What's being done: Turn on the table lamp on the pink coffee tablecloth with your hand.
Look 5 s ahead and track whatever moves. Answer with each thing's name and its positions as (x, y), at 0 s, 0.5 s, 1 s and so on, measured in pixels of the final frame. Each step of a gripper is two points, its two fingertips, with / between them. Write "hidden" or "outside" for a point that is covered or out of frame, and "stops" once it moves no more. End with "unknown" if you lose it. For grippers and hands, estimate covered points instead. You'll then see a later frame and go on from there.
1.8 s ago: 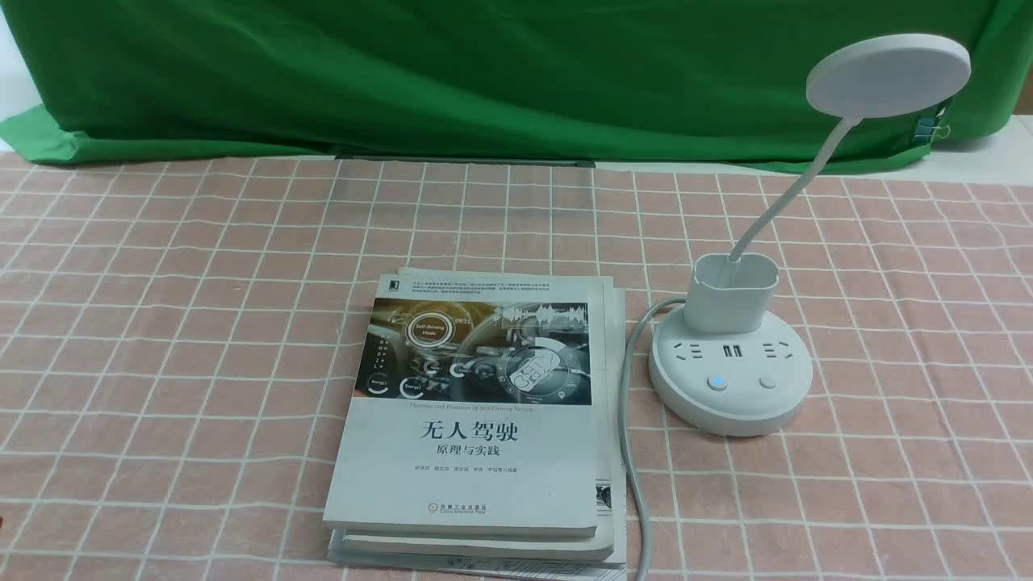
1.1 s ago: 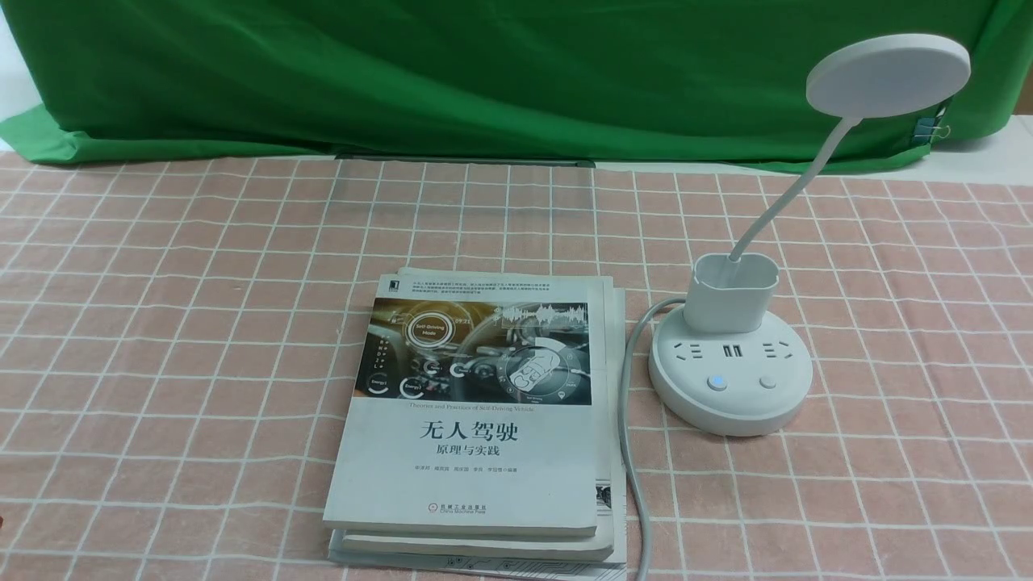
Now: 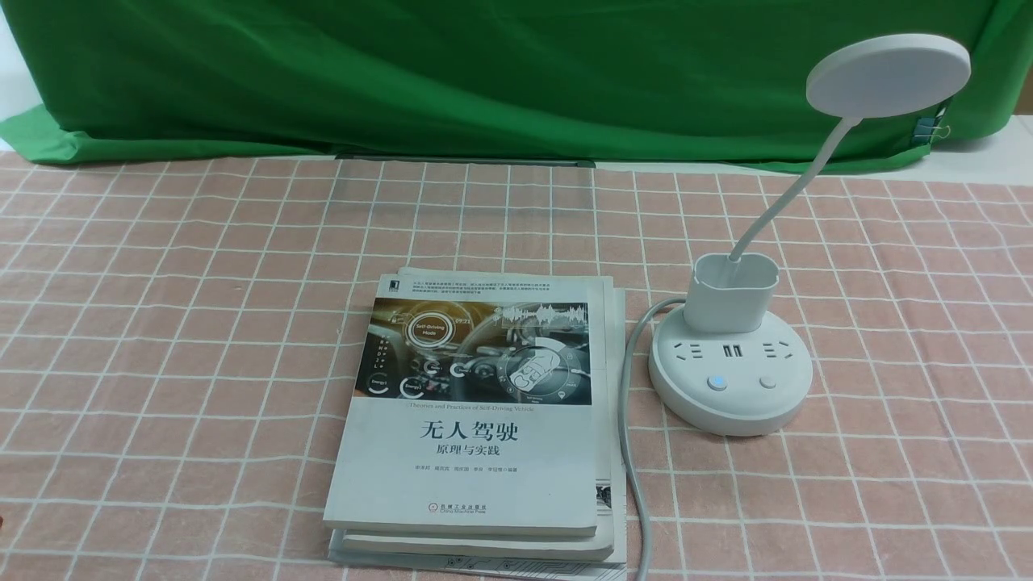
robot's right gripper: outside outside outside outside outside (992, 362)/(997, 361) (1013, 409)/(1018, 408) (986, 406)/(991, 406) (940, 404)/(944, 403) (895, 379)/(899, 379) (771, 358)/(774, 358)

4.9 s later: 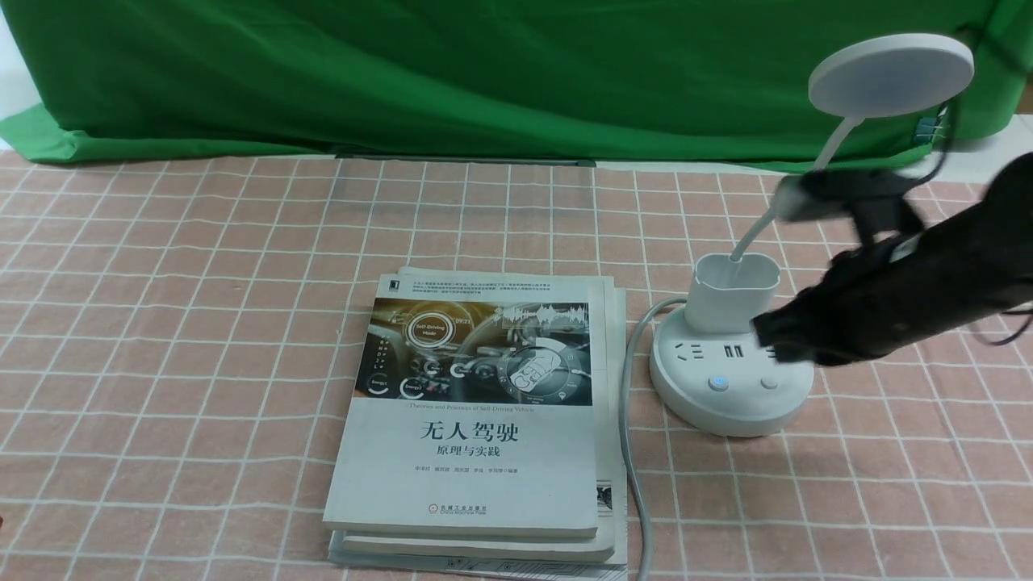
robot's right gripper: (780, 347)/(783, 347) (765, 375)/(768, 374) (759, 363)/(762, 363) (769, 355)/(773, 354) (765, 375)/(768, 374) (766, 375)/(769, 374) (763, 378)/(767, 377) (805, 316)/(808, 315) (900, 398)/(904, 397) (971, 450)/(978, 449) (1020, 421)/(1024, 419)

